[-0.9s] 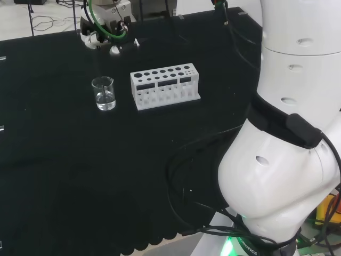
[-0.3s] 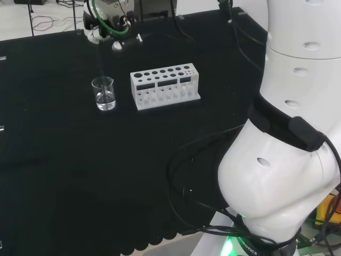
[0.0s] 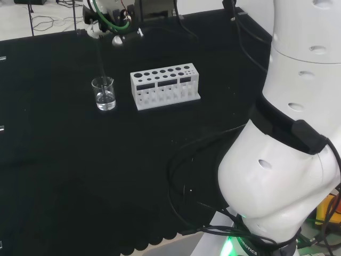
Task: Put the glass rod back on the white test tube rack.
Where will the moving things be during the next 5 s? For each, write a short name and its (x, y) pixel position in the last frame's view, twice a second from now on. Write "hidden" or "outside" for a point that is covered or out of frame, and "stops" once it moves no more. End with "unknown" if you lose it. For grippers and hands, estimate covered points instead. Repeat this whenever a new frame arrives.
clear glass rod: (101, 59) (100, 43) (112, 34) (136, 31) (142, 38) (139, 45) (135, 46) (134, 47) (135, 47) (136, 48) (139, 50)
robot's hand: (94, 31) (94, 16) (107, 4) (133, 3) (140, 11) (137, 18) (132, 20) (130, 21) (133, 22) (134, 22) (137, 23)

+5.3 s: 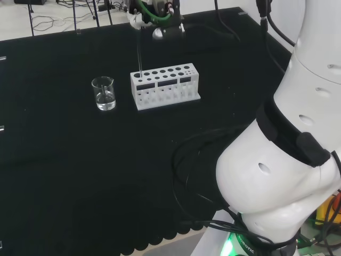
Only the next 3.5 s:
clear glass rod: (139, 48) (139, 55) (140, 61) (140, 68) (141, 69) stops
robot's hand: (137, 21) (139, 28) (138, 38) (139, 42) (140, 44) (141, 47) (142, 50) (144, 49)

